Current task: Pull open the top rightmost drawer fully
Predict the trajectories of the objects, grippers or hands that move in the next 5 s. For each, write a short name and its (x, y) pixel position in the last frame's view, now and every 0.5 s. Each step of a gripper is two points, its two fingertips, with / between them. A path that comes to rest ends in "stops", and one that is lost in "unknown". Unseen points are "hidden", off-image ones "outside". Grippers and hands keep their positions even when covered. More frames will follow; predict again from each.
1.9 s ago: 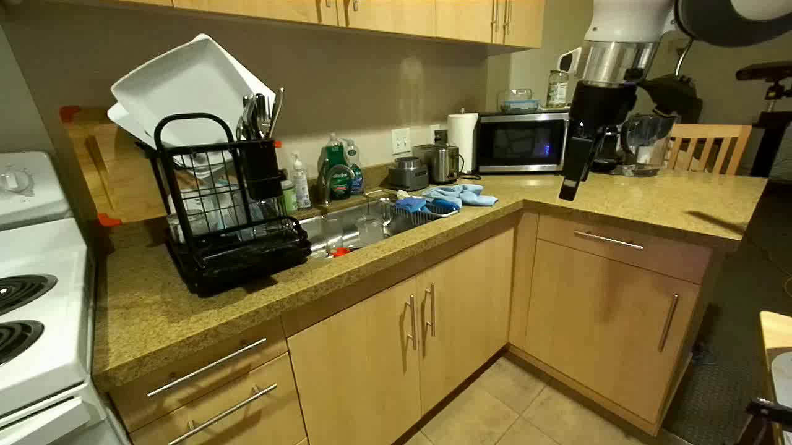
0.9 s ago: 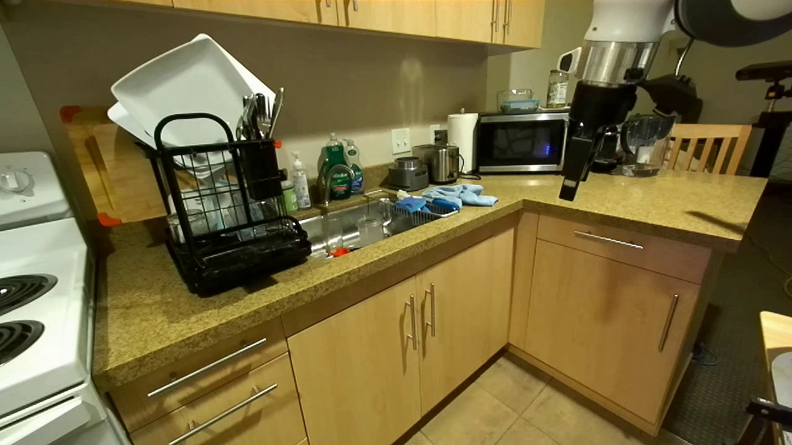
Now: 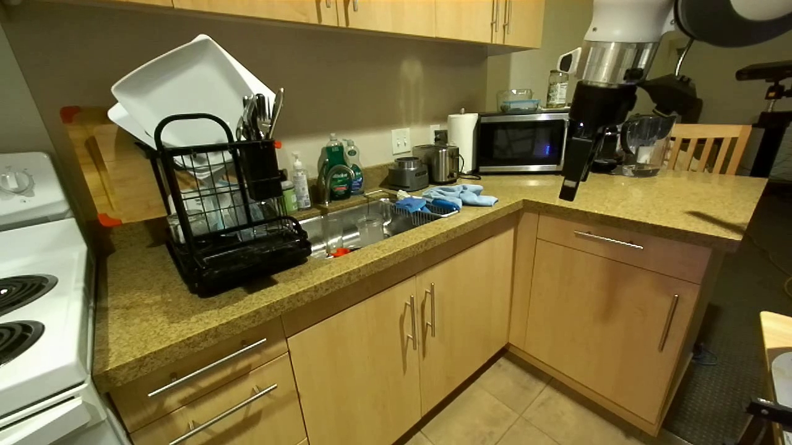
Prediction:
gripper: (579, 180)/(566, 198) (590, 171)/(572, 191) (613, 166)/(590, 191) (640, 174)/(618, 204) (651, 167)/(632, 199) (625, 156)/(609, 187) (600, 169)/(586, 198) (576, 176)/(563, 203) (572, 178)/(560, 204) (572, 178)/(559, 204) (558, 187)/(548, 214)

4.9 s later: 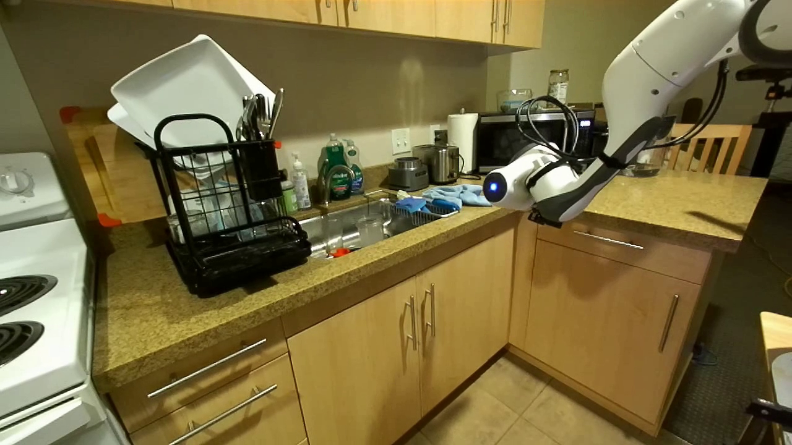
gripper: (561, 185)/(550, 212) (546, 208)/(540, 237) (543, 233)/(541, 261) (542, 235)/(541, 261) (540, 227)/(538, 253) (544, 231)/(543, 257) (555, 240)/(556, 265) (563, 242)/(566, 267) stops

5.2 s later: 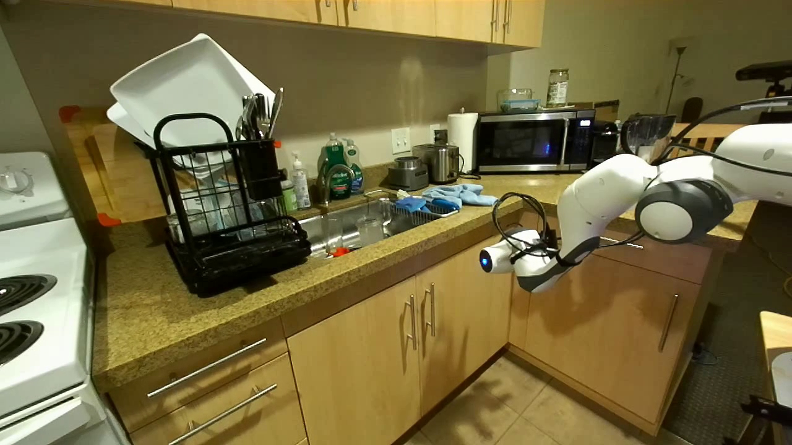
gripper: (561, 238)/(565, 263) (562, 236)/(565, 261) (569, 229)/(571, 253) (579, 225)/(580, 249) (584, 222)/(586, 247) (586, 222)/(588, 247) (591, 223)/(594, 247) (594, 227)/(597, 246) (598, 232)/(599, 239) (597, 233)/(598, 239) (592, 236)/(593, 242)

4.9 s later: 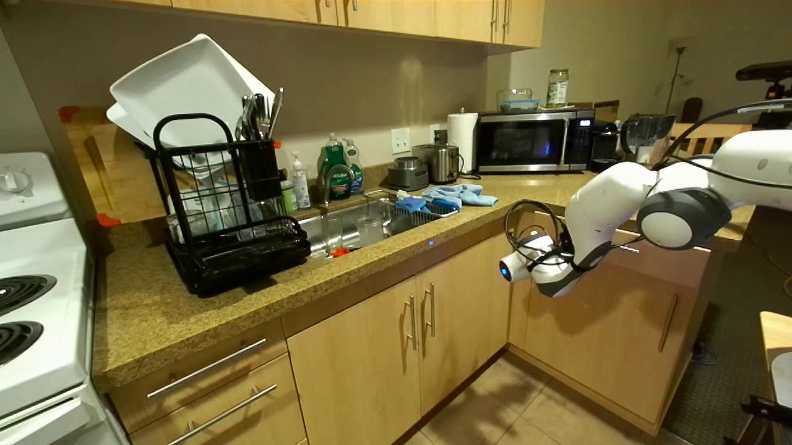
wooden drawer with silver handle: (619, 250) (615, 254) (611, 259) (606, 264) (603, 266) stops
gripper: (593, 235)/(594, 241) (570, 238)/(573, 249) (533, 250)/(539, 271) (522, 247)/(530, 271) (510, 261)/(525, 282) (503, 273)/(521, 293) (497, 271)/(515, 293) (493, 266)/(508, 293) (498, 266)/(507, 295) (504, 264)/(508, 293) (521, 242)/(520, 268)

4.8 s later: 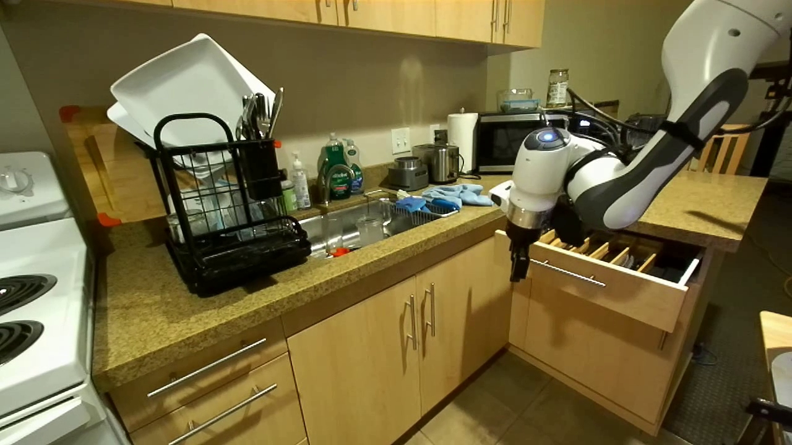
gripper: (513, 252)/(514, 280) (529, 226)/(526, 247) (548, 196)/(538, 210) (560, 180)/(545, 190) (564, 191)/(544, 201) (555, 197)/(536, 208) (552, 202)/(533, 214) (552, 202)/(533, 214) (551, 202)/(533, 214) (553, 214)/(534, 226) (557, 226)/(538, 237)

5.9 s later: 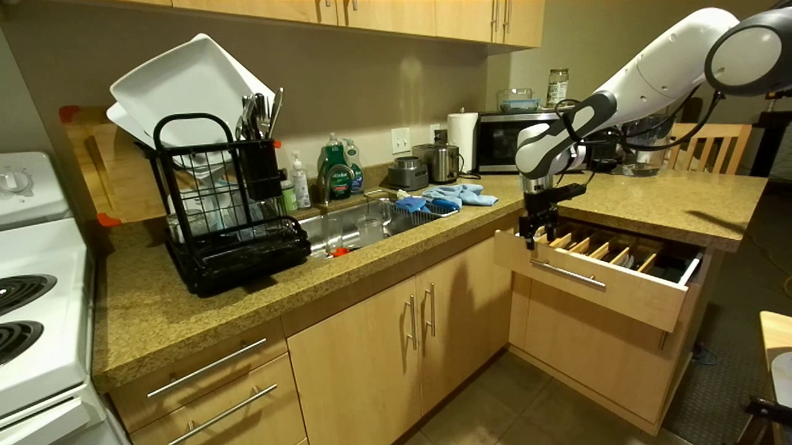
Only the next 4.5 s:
gripper: (551, 241)/(532, 249) (548, 247)/(530, 255) (544, 252)/(528, 260) (533, 259)/(517, 266) (525, 264)/(511, 270) (525, 264)/(513, 271) (526, 248)/(513, 260) (531, 227)/(519, 239) (526, 226)/(515, 237) (526, 234)/(520, 245)

